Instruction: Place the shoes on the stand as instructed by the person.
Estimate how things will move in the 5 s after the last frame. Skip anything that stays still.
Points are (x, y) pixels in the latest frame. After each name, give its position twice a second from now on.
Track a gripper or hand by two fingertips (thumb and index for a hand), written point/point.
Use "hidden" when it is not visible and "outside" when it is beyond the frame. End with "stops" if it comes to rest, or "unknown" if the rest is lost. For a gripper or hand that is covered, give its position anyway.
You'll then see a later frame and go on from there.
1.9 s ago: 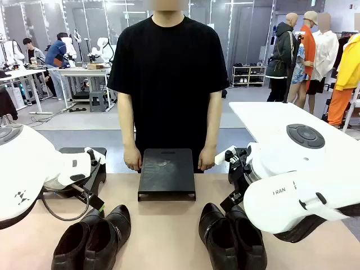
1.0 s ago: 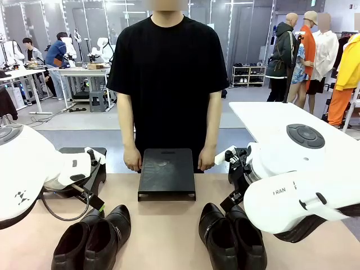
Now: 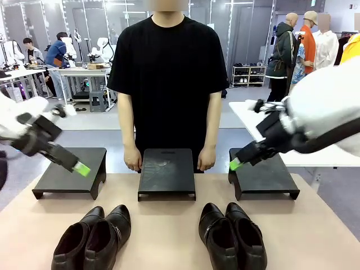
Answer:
hand on the left: (140, 167)/(137, 170) (140, 167)/(137, 170) (140, 167)/(137, 170) (140, 167)/(137, 170) (138, 161)/(135, 164) (132, 105)/(128, 108) (130, 69)/(129, 74) (139, 107)/(141, 116) (147, 136)/(151, 148) (151, 133)/(153, 145) (155, 130)/(155, 142)
hand on the right: (198, 168)/(202, 171) (197, 168)/(201, 172) (197, 168)/(201, 172) (197, 168)/(201, 172) (201, 168)/(205, 172) (208, 167)/(212, 171) (211, 166)/(214, 169) (206, 164)/(209, 167) (203, 163)/(206, 166) (209, 165)/(212, 168) (214, 167)/(218, 170)
robot's left gripper: (87, 174)/(76, 169) outside/(7, 163) outside outside outside outside outside outside outside outside outside
robot's right gripper: (250, 164)/(231, 167) (301, 166)/(295, 155) outside outside stops

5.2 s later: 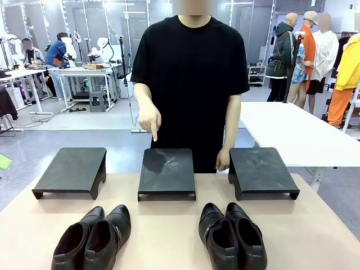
pair of black leather shoes: (91, 241) (91, 241) (91, 241) (91, 241) (91, 241) (91, 241) (91, 241) (92, 240) (94, 236) (91, 229) (88, 222)
hand on the right: (217, 168)/(220, 171) (207, 167)/(211, 170) (197, 167)/(201, 170) (201, 167)/(204, 170) (202, 167)/(206, 170) stops
robot's left gripper: (6, 167)/outside (52, 196)/(29, 203) (88, 218)/(59, 221) (96, 233)/(67, 233) (100, 239)/(72, 240) (102, 244)/(74, 244) (101, 251)/(82, 250) (95, 250)/(85, 249) (94, 241)/(91, 241) (87, 218)/(84, 219) (85, 220)/(83, 220)

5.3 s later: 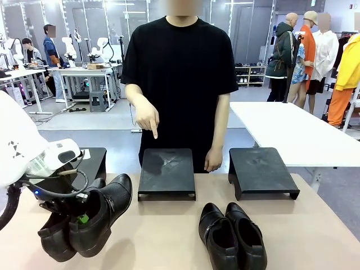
pair of black leather shoes: (86, 218) (106, 196) (127, 176) (148, 167) (156, 162) (163, 160) (166, 164) stops
hand on the left: (156, 127)/(156, 138) (157, 126)/(157, 138) (158, 125)/(158, 137) (159, 125)/(158, 137) (158, 125)/(158, 137) (157, 125)/(156, 137) (154, 126)/(153, 137) (137, 142)/(134, 147) (136, 154)/(132, 158) (143, 162)/(140, 166) (144, 163)/(140, 167)
robot's left gripper: (85, 221)/(82, 221) (93, 206)/(90, 206) (126, 177)/(124, 177) (150, 168)/(147, 168) (160, 163)/(158, 163) (165, 161)/(163, 161) (167, 165)/(165, 164) (168, 166)/(166, 166) (173, 163)/(161, 162) (178, 161)/(157, 160) (179, 161)/(157, 160)

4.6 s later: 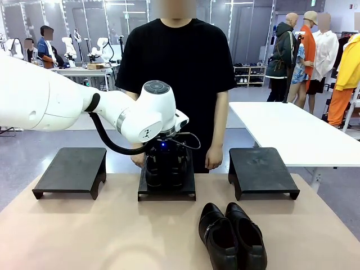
hand on the left: (144, 163)/(141, 167) (144, 163)/(140, 167) (144, 162)/(141, 166) (144, 161)/(141, 165) (145, 160)/(142, 164) (149, 159)/(145, 163) (154, 158)/(151, 162) (159, 158)/(155, 162) (153, 162)/(149, 167) (147, 166)/(143, 171) (141, 170)/(137, 175)
hand on the right: (205, 167)/(209, 170) (206, 166)/(209, 169) (205, 165)/(209, 169) (207, 166)/(210, 169) (208, 166)/(211, 169) (212, 167)/(215, 171) (218, 168)/(221, 171) (225, 161)/(229, 164) (233, 126)/(238, 126) (241, 92)/(247, 88) (244, 75)/(252, 71)
robot's left gripper: (179, 161)/(157, 160) (179, 161)/(157, 160) (179, 161)/(157, 160) (179, 161)/(157, 160) (173, 148)/(150, 148) (144, 141)/(121, 148) (67, 149)/(53, 167) (2, 153)/outside outside stops

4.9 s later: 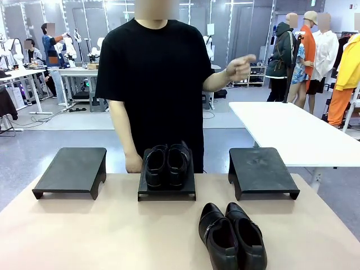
hand on the left: (142, 170)/(138, 175) (134, 170)/(129, 175) (137, 171)/(132, 176) (141, 170)/(136, 175) (148, 167)/(143, 171) (150, 162)/(145, 167) stops
hand on the right: (247, 64)/(255, 57) (230, 117)/(239, 124) (226, 126)/(236, 136) (229, 125)/(239, 136) (229, 124)/(242, 137) stops
robot's right gripper: outside outside outside (357, 181)/(351, 163) (298, 183)/(280, 170) (265, 203)/(238, 198) (254, 227)/(224, 224) (247, 232)/(218, 231) (248, 238)/(219, 238) (248, 245)/(224, 248) (242, 248)/(228, 250)

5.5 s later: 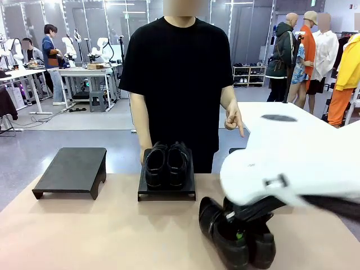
pair of black leather shoes: (237, 232) (260, 192) (274, 174) (278, 172) (275, 163) (269, 153) (264, 152) (261, 155) (260, 157) (260, 160) (260, 161)
hand on the right: (230, 122)/(243, 137) (230, 120)/(243, 135) (229, 118)/(242, 133) (228, 116)/(242, 131) (228, 116)/(242, 130) (230, 109)/(245, 122) (232, 105)/(246, 119) (233, 106)/(247, 120) (229, 108)/(240, 118) (226, 130)/(232, 134) (224, 157)/(227, 159)
robot's right gripper: (242, 240)/(240, 240) (269, 189)/(267, 190) (284, 175)/(281, 175) (285, 179)/(282, 179) (283, 168)/(281, 168) (274, 158)/(272, 158) (269, 158)/(267, 158) (265, 161)/(263, 161) (264, 165)/(262, 165) (266, 164)/(261, 164) (275, 159)/(256, 158)

